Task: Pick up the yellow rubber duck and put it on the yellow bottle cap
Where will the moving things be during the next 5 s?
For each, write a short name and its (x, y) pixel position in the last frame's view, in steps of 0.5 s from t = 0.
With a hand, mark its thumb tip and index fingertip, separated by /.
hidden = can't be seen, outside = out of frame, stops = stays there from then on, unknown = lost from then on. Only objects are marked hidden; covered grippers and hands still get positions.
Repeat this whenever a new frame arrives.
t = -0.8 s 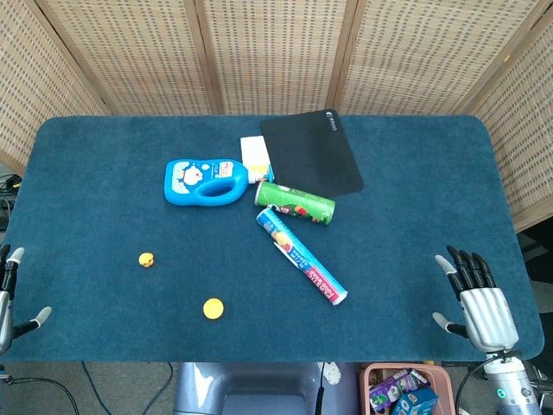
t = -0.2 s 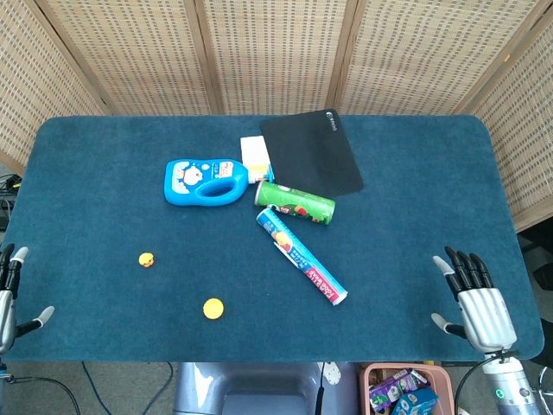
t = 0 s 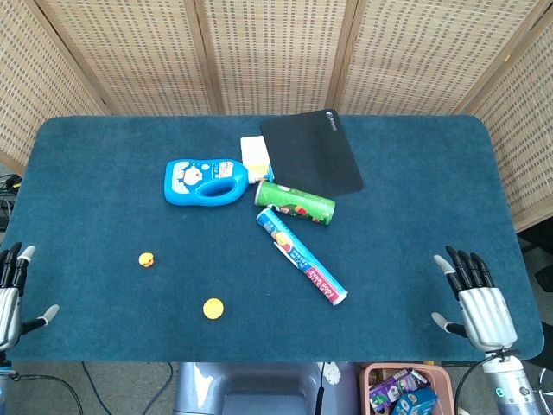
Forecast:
yellow rubber duck: (147, 259) (147, 259) (147, 259) (147, 259) (147, 259) (147, 259) (146, 261) (166, 259) (210, 286) (211, 298) (211, 304)
left robot hand: (57, 307)/(33, 247) (77, 284)/(70, 243) (102, 271)/(101, 236) (122, 266)/(125, 235) (136, 270)/(139, 242) (143, 270)/(145, 248) (144, 269)/(146, 252) (164, 267)/(166, 250) (206, 294)/(213, 277) (206, 305)/(213, 289) (206, 312)/(213, 295)
right robot hand: (434, 315)/(435, 257) (433, 316)/(435, 258) (434, 314)/(437, 257) (435, 314)/(438, 255) (437, 313)/(440, 255) (437, 313)/(441, 255) (437, 313)/(442, 255) (437, 313)/(442, 255) (439, 312)/(444, 254) stops

